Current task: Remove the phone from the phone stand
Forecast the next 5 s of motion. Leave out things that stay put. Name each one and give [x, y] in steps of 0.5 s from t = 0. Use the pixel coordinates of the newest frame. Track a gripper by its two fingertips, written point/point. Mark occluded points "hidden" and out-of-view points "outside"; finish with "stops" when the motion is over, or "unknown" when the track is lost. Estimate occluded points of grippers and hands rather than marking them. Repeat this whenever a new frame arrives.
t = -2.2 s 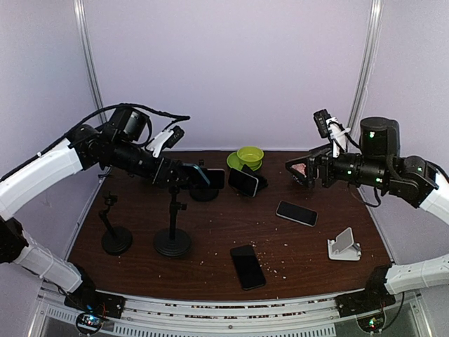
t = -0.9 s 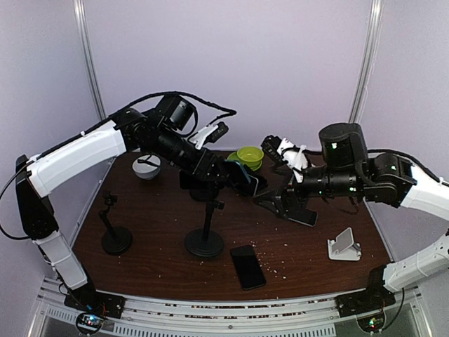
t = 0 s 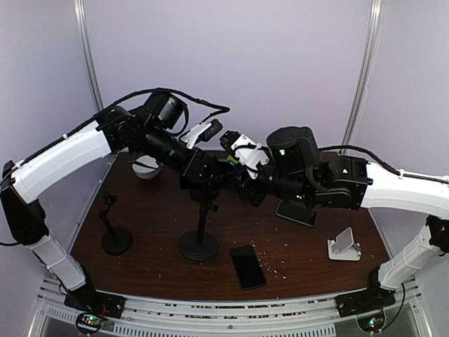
tall black phone stand: [202, 216] [202, 217] [203, 224] [200, 227] [195, 230] [199, 236] [200, 237] [194, 236] [200, 234] [204, 235] [205, 237]
teal-edged phone: [226, 175] [225, 175] [220, 175] [218, 178] [217, 181] [214, 182] [214, 183] [216, 184] [220, 180] stops
robot's left gripper: [213, 176]/[220, 179] [212, 176]/[220, 179] [210, 179]/[217, 180] [206, 183]/[213, 184] [203, 186]/[211, 188] [203, 188]/[209, 187] [202, 191]/[209, 189] [200, 192]/[208, 192] [207, 188]/[215, 187] stops
robot's right gripper: [229, 175]/[236, 167] [227, 174]/[230, 171] [223, 176]/[226, 173] [221, 178]/[224, 175] [219, 184]/[222, 181] [217, 181]/[219, 178] [217, 183]/[219, 180] [221, 187]/[224, 184] [227, 180]/[230, 177] stops

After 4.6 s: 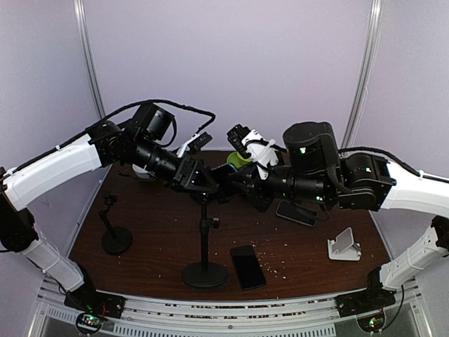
tall black phone stand: [204, 236] [205, 236] [205, 232] [205, 230] [186, 219] [180, 207] [158, 180] [145, 170] [147, 174] stops
teal-edged phone: [222, 180] [223, 180] [225, 177] [228, 176] [229, 174] [230, 184] [250, 189] [279, 199] [296, 204] [299, 210] [298, 218]
robot's left gripper: [209, 189]/[215, 188] [209, 189]/[215, 188] [212, 184]/[219, 183] [213, 184]/[219, 181] [186, 177]/[195, 176] [183, 165]/[191, 165] [157, 138]/[165, 142] [138, 146]/[147, 149] [139, 147]/[147, 148] [139, 151]/[153, 154] [125, 144]/[142, 148]
robot's right gripper: [228, 179]/[231, 176] [229, 180]/[232, 177] [233, 174]/[236, 171] [235, 173]/[238, 170] [246, 172]/[248, 169] [243, 180]/[245, 177] [262, 185]/[264, 182] [292, 198]/[295, 197] [308, 202]/[311, 203] [310, 208]/[312, 208] [308, 216]/[310, 216]

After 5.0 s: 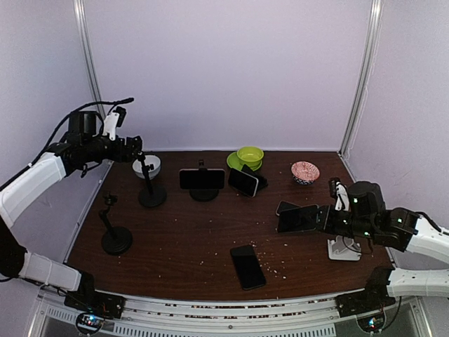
teal-edged phone: [298, 218] [291, 230] [285, 241] [287, 245] [290, 254] [291, 259] stops
robot's left gripper: [123, 143]/[141, 147] [111, 145]/[133, 149] [135, 156]/[153, 163] [136, 157]/[155, 160] [142, 170]/[161, 176] [147, 184]/[159, 202] [163, 188]/[169, 212] [185, 176]/[187, 200] [207, 153]/[213, 169] [204, 146]/[220, 162] [193, 147]/[212, 164]
robot's right gripper: [308, 216]/[310, 217] [300, 226]/[302, 227] [292, 236]/[294, 237] [296, 240]/[298, 241] [302, 254]/[307, 256] [313, 242]/[327, 247] [314, 208]/[330, 209] [304, 200]/[320, 196] [286, 192]/[303, 189] [258, 179]/[276, 179] [251, 181]/[268, 182]

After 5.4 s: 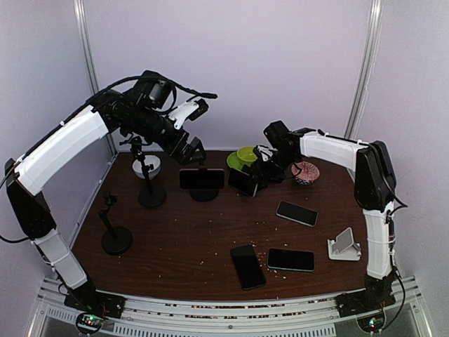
silver-edged phone: [243, 183] [243, 183] [243, 183] [243, 182] [245, 182] [254, 188] [266, 198] [267, 199] [245, 211] [233, 215] [228, 214]
robot's left gripper: [186, 141]/[205, 158] [183, 136]/[202, 152] [183, 138]/[202, 153] [183, 137]/[202, 153] [182, 134]/[202, 149] [182, 134]/[202, 149] [185, 138]/[204, 151] [190, 146]/[202, 164] [206, 169]/[206, 192] [212, 194]/[210, 208] [208, 203]/[208, 205]
robot's right gripper: [249, 183]/[262, 184] [250, 185]/[261, 186] [251, 186]/[257, 187] [252, 184]/[254, 185] [254, 185]/[255, 185] [263, 190]/[265, 190] [279, 204]/[280, 204] [282, 205]/[283, 204] [265, 221]/[265, 219] [254, 219]/[254, 216] [253, 217]/[253, 214]

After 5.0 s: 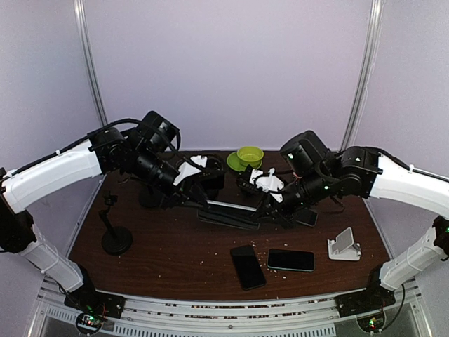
silver-edged phone: [229, 215] [215, 213] [198, 225] [189, 233] [187, 238] [188, 242] [188, 246] stops
robot's left gripper: [209, 204]/[208, 206] [192, 206]/[192, 208] [182, 221]/[183, 223] [170, 232]/[171, 232] [173, 238]/[174, 238] [173, 242]/[175, 241] [167, 253]/[172, 251] [159, 229]/[168, 230] [145, 186]/[162, 201] [157, 174]/[165, 195] [176, 155]/[179, 172]
robot's right gripper: [252, 218]/[253, 216] [252, 205]/[261, 192] [256, 197]/[273, 183] [257, 197]/[276, 185] [258, 196]/[277, 185] [260, 199]/[279, 189] [260, 199]/[280, 189] [262, 198]/[281, 189] [261, 192]/[281, 183] [267, 187]/[288, 178] [272, 179]/[292, 169]

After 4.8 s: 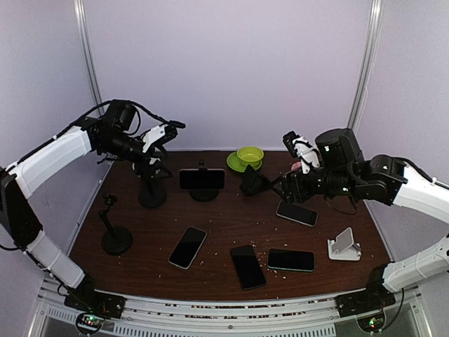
purple-edged phone: [202, 179] [202, 179] [202, 179] [203, 180] [205, 184] [212, 193] [214, 197] [219, 204] [226, 211] [236, 215] [246, 216]
short black round-base phone stand: [203, 183] [203, 183] [203, 183] [203, 184] [203, 186] [207, 191] [206, 193] [209, 199] [216, 206] [223, 211] [230, 213]
robot's left gripper: [169, 158]/[172, 176] [182, 163]/[184, 176] [187, 171]/[189, 179] [191, 173]/[192, 175] [193, 177]/[193, 178] [203, 191]/[203, 193] [203, 191]/[204, 193] [209, 199]/[210, 201] [215, 207]/[216, 209] [227, 213]/[227, 215] [236, 212]/[236, 215]
robot's right gripper: [271, 184]/[292, 175] [267, 178]/[286, 167] [260, 181]/[278, 168] [260, 185]/[277, 172] [260, 186]/[278, 174] [266, 185]/[285, 176] [272, 189]/[292, 181] [266, 197]/[286, 190] [248, 197]/[268, 195] [243, 201]/[264, 202] [237, 207]/[256, 210]

